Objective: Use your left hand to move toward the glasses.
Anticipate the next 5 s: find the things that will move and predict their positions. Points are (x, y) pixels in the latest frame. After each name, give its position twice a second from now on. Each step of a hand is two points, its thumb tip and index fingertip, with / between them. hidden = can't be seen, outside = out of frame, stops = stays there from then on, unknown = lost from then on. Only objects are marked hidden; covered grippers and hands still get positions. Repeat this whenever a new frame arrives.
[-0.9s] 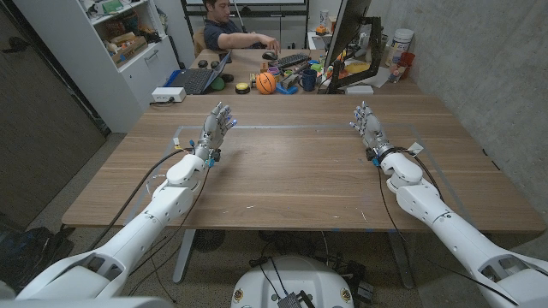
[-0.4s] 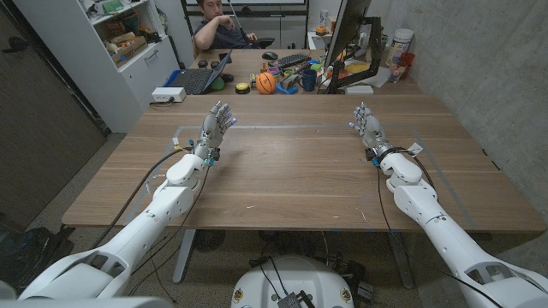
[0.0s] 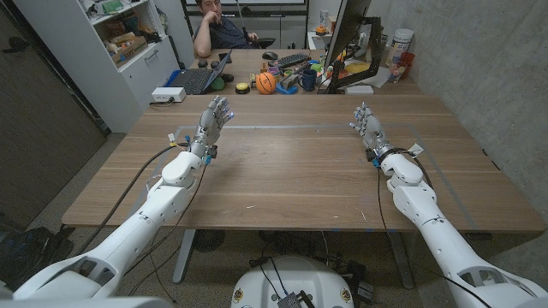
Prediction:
left robot hand: (233, 115)/(225, 99) (226, 106)/(218, 88) (210, 106)/(208, 86) (203, 105)/(198, 89) (199, 110)/(191, 94) (197, 124)/(186, 103) (194, 137)/(183, 115) (192, 149)/(182, 128) (191, 160)/(184, 139) (189, 169)/(185, 148) (188, 172)/(185, 151)

